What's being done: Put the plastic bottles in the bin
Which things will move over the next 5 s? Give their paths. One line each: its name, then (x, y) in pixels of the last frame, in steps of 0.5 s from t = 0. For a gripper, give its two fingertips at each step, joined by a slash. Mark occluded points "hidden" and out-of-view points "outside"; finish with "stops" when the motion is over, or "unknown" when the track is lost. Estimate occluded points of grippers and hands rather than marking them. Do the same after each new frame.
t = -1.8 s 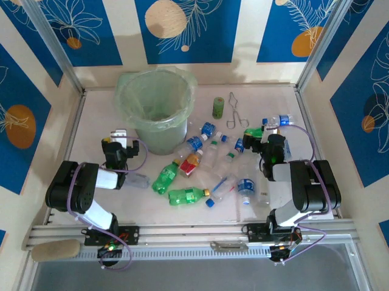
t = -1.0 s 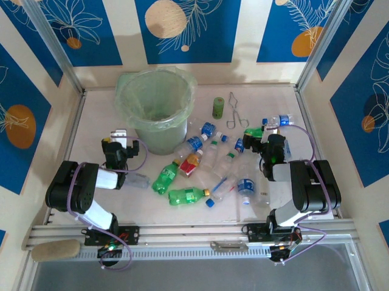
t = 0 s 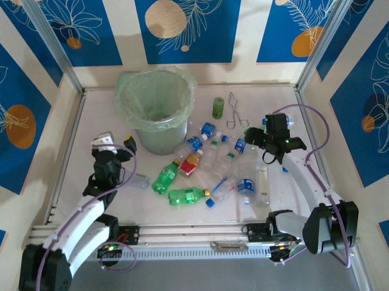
clear bottle with white label: (263, 186) (262, 185) (259, 183) (259, 182) (260, 185) (259, 175) (255, 155) (242, 138) (219, 127) (215, 132) (217, 131)
robot's left gripper: (105, 143)/(127, 136) (131, 160)/(148, 156) (148, 165)/(166, 163) (153, 162)/(171, 160) (155, 160)/(172, 158) (155, 160)/(172, 158) (167, 151)/(184, 152) (195, 148)/(209, 155) (205, 147)/(218, 157) (205, 143)/(219, 152) (211, 144)/(221, 150)
robot's right gripper: (252, 136)/(270, 141) (259, 163)/(274, 170) (257, 165)/(270, 172) (255, 166)/(270, 174) (255, 170)/(270, 178) (255, 174)/(269, 181) (261, 159)/(272, 164) (236, 122)/(246, 126) (214, 119)/(223, 123) (212, 127)/(221, 131) (213, 127)/(221, 131)

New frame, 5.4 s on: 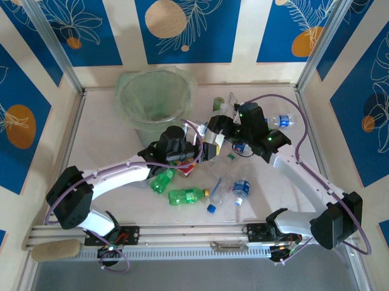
clear bottle with white label: (217, 129) (209, 113) (181, 83) (154, 78) (153, 90) hidden hidden hidden hidden hidden hidden
robot's left gripper: (212, 144)/(218, 148) (204, 136)/(211, 139) (175, 91)/(184, 97) (145, 94)/(156, 97) (144, 104)/(160, 108) (139, 98)/(162, 103) (164, 109)/(182, 116) (200, 135)/(216, 142) (203, 145)/(219, 154) (201, 148)/(216, 157) (200, 148)/(216, 157)
robot's right gripper: (210, 124)/(222, 131) (238, 109)/(249, 119) (242, 115)/(252, 126) (240, 120)/(251, 131) (240, 121)/(251, 131) (237, 122)/(248, 133) (243, 131)/(258, 139) (272, 135)/(292, 142) (273, 144)/(292, 151) (272, 152)/(288, 158) (276, 151)/(286, 155)

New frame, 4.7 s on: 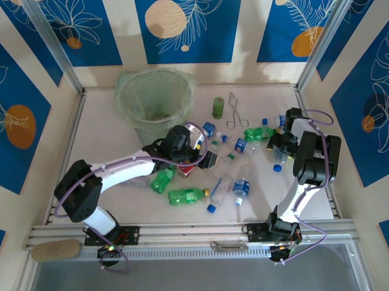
pale blue bottle with blue cap: (281, 152) (282, 147) (248, 132) (227, 131) (226, 128) (222, 122) (217, 115) (212, 109) (183, 100) (147, 90) hidden
robot's left gripper: (200, 148)/(216, 157) (200, 147)/(216, 157) (206, 137)/(221, 147) (213, 130)/(227, 141) (218, 130)/(232, 139) (220, 130)/(227, 134) (219, 131)/(226, 135) (211, 118)/(219, 123) (170, 89)/(182, 94) (143, 95)/(155, 97) (147, 101)/(161, 103)
robot's right gripper: (273, 150)/(288, 156) (277, 145)/(287, 149) (243, 124)/(253, 126) (219, 121)/(226, 126) (217, 120)/(223, 126) (217, 119)/(222, 126) (220, 116)/(227, 126) (252, 109)/(258, 120) (246, 116)/(253, 127) (244, 116)/(251, 128) (242, 116)/(249, 128)

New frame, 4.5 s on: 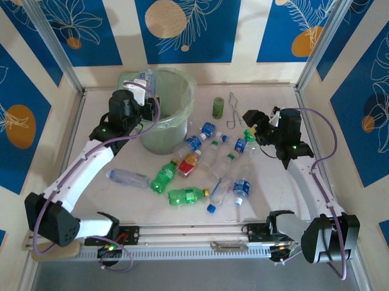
blue-label bottle with blue cap: hidden hidden hidden hidden (280, 121) (280, 121) (280, 121) (280, 121) (281, 121) (283, 121) (262, 118)
wide blue-label bottle with white cap: (242, 185) (242, 185) (242, 185) (242, 185) (242, 185) (248, 187) (254, 190) (260, 193) (262, 193) (254, 190) (256, 191)
green bin with plastic liner: (157, 109) (157, 109) (157, 109) (158, 109) (166, 111) (164, 112) (161, 113) (157, 115) stops
robot's left gripper: (143, 95)/(155, 97) (146, 100)/(161, 103) (142, 99)/(165, 102) (158, 98)/(178, 104) (200, 115)/(217, 124) (189, 114)/(209, 123) (171, 111)/(193, 122) (163, 110)/(185, 121) (162, 110)/(185, 120) (163, 110)/(186, 121) (170, 112)/(191, 125)
robot's right gripper: (244, 116)/(251, 128) (242, 116)/(249, 128) (242, 116)/(249, 127) (253, 113)/(261, 125) (281, 113)/(288, 128) (285, 109)/(293, 124) (288, 110)/(296, 125) (281, 112)/(289, 126) (279, 116)/(286, 130) (281, 117)/(286, 127) (289, 96)/(294, 105)

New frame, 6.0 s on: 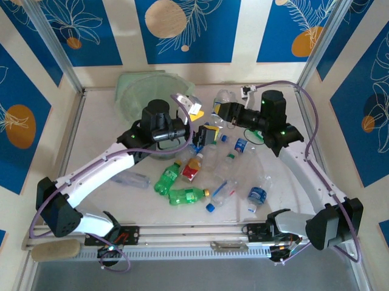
blue-label bottle with blue cap: (221, 111) (215, 112) (213, 111) (213, 108) (192, 98) (171, 88) (154, 84) (154, 101) (153, 119) hidden hidden
robot's left gripper: (204, 114)/(218, 129) (206, 114)/(220, 129) (209, 114)/(222, 127) (211, 114)/(219, 121) (209, 114)/(217, 121) (189, 101)/(199, 108) (148, 89)/(160, 92) (150, 103)/(162, 106) (145, 98)/(164, 103) (165, 101)/(184, 109) (202, 122)/(219, 136)
robot's right gripper: (217, 108)/(223, 110) (209, 110)/(215, 112) (207, 109)/(212, 111) (207, 106)/(212, 108) (208, 104)/(216, 107) (227, 103)/(235, 108) (230, 104)/(238, 111) (228, 105)/(237, 112) (229, 105)/(237, 112) (237, 120)/(249, 130) (253, 155)/(267, 167)

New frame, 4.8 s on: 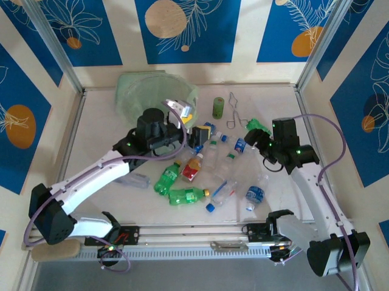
wide blue-label bottle with white cap: (257, 192) (257, 192) (257, 192) (257, 192) (255, 191) (254, 181) (244, 145) (224, 118) (213, 112) (211, 112) (208, 112)
green bin with plastic liner: (159, 116) (162, 122) (156, 123) (149, 124) stops
robot's left gripper: (193, 117)/(209, 129) (199, 125)/(217, 138) (179, 117)/(200, 129) (169, 112)/(191, 125) (167, 112)/(189, 124) (166, 112)/(188, 124) (177, 112)/(197, 125) (196, 115)/(211, 129) (203, 115)/(218, 129) (205, 115)/(217, 126) (206, 116)/(215, 124)
robot's right gripper: (250, 138)/(264, 150) (254, 165)/(268, 178) (256, 168)/(271, 181) (253, 179)/(268, 191) (251, 181)/(265, 192) (251, 180)/(263, 188) (246, 133)/(257, 139) (214, 103)/(223, 106) (207, 101)/(214, 104) (203, 104)/(209, 108) (201, 102)/(208, 106)

